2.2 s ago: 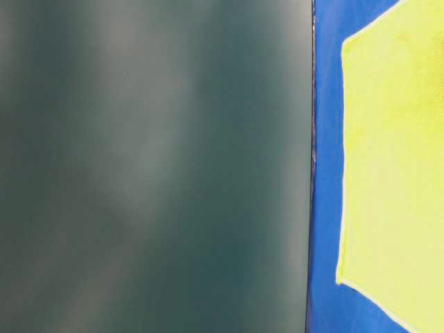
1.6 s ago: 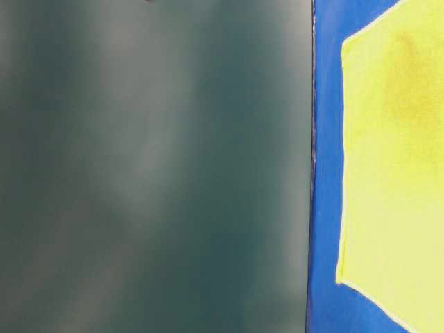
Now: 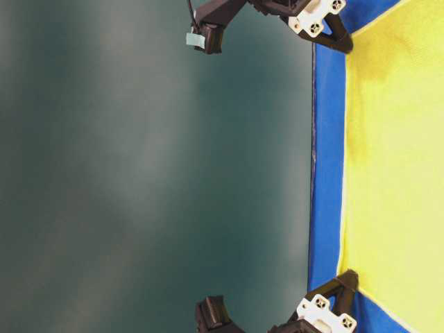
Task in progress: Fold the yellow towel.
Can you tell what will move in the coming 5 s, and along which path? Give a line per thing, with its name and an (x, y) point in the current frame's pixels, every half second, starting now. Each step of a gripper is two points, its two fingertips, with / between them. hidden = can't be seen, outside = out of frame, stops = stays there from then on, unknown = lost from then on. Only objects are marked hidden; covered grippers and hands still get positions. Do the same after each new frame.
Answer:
yellow towel: (397, 165) (393, 165) (387, 165) (387, 166) (404, 166) (418, 166) stops
robot's left gripper: (348, 283)/(358, 272) (349, 279)/(352, 276) (324, 277)/(327, 274) (326, 298)/(330, 297) outside outside outside outside outside (358, 310)/(379, 318) (400, 306)/(424, 307)
robot's right gripper: (351, 53)/(344, 47) (343, 56)/(336, 50) (319, 57)/(313, 51) (324, 43)/(317, 41) (351, 8)/(343, 11) outside outside outside outside outside/(353, 3) (417, 23)/(389, 17)

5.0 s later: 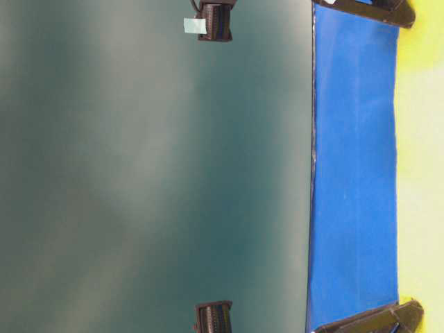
yellow towel: (420, 165) (398, 163) (377, 160) (356, 158) (338, 147) (321, 114) (326, 81) (331, 29) (365, 39) (387, 76) (388, 98)
robot's left gripper: (400, 306)/(424, 307) (416, 315)/(422, 316) (389, 315)/(395, 316) (281, 276)/(283, 277) (261, 254)/(262, 256) (251, 117)/(253, 115) (252, 46)/(256, 42) outside outside outside outside
robot's right gripper: (418, 23)/(390, 17) (411, 22)/(400, 20) (388, 12)/(379, 11) outside (259, 13)/(257, 9) (226, 91)/(225, 84) (220, 119)/(219, 111) (229, 43)/(227, 36) (255, 67)/(252, 60) (285, 143)/(281, 135) (286, 150)/(280, 140)

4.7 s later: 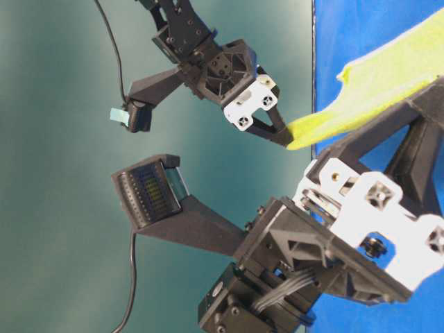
yellow towel: (388, 87) (390, 105) (397, 121) (397, 121) (397, 121) (397, 121) (397, 121) (397, 121) (395, 120) (386, 116) (372, 111)
robot's left gripper: outside (410, 111)/outside (319, 195)/(346, 203) (200, 255)/(201, 258) (193, 268)/(192, 271) (211, 243)/(215, 235) (296, 196)/(311, 172) (337, 181)/(352, 160) (344, 170)/(347, 166) (320, 167)/(323, 163) (299, 163)/(302, 159)
robot's right gripper: (286, 146)/(282, 139) (289, 157)/(276, 134) (268, 134)/(259, 113) (187, 55)/(188, 45) (178, 29)/(183, 24) (230, 47)/(227, 35) (319, 87)/(305, 67) (355, 88)/(338, 67) (353, 78)/(348, 71) (327, 78)/(322, 71) (309, 76)/(305, 68)

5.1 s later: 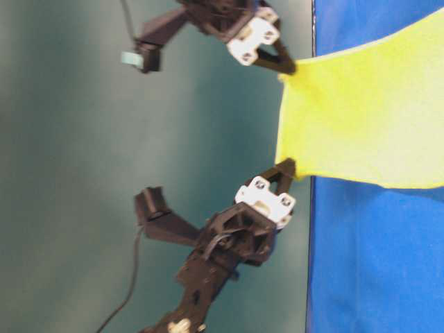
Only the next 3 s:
yellow towel: (369, 110) (365, 109) (400, 102) (406, 102) (408, 102) stops
robot's left gripper: (292, 163)/(295, 160) (294, 172)/(298, 169) (397, 172)/(405, 172) outside (434, 166)/outside (317, 185)/(344, 193) (164, 296)/(162, 328)
robot's right gripper: (295, 75)/(291, 68) (282, 56)/(278, 52) (368, 21)/(360, 21) (422, 14)/(410, 17) (434, 15)/(403, 23) outside/(313, 15) outside

